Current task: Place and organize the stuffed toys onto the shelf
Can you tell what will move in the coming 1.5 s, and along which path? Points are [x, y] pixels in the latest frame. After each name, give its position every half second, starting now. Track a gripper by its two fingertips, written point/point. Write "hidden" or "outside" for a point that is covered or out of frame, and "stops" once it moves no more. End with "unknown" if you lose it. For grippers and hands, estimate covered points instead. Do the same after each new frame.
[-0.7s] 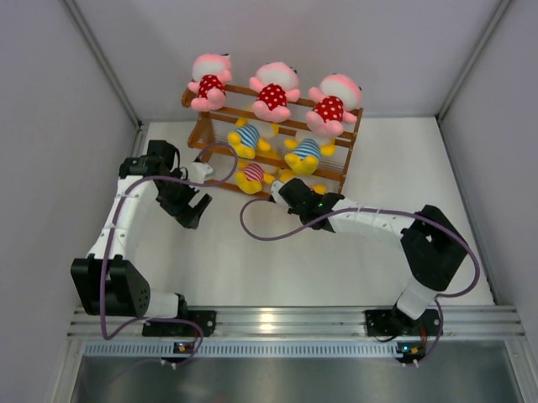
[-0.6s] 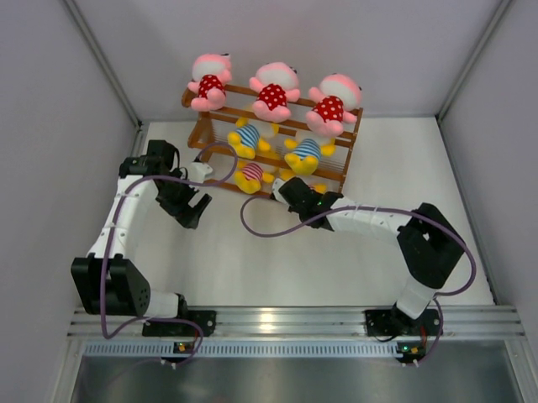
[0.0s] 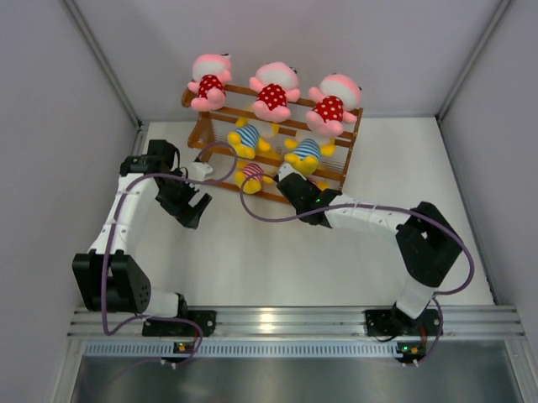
robot's left gripper: [178, 210]/[197, 227] [177, 210]/[196, 227] [179, 205]/[198, 222] [176, 221]/[197, 237]
robot's right gripper: [318, 195]/[318, 195] [310, 198]/[319, 189] [300, 205]/[325, 187] [339, 227]/[372, 222]

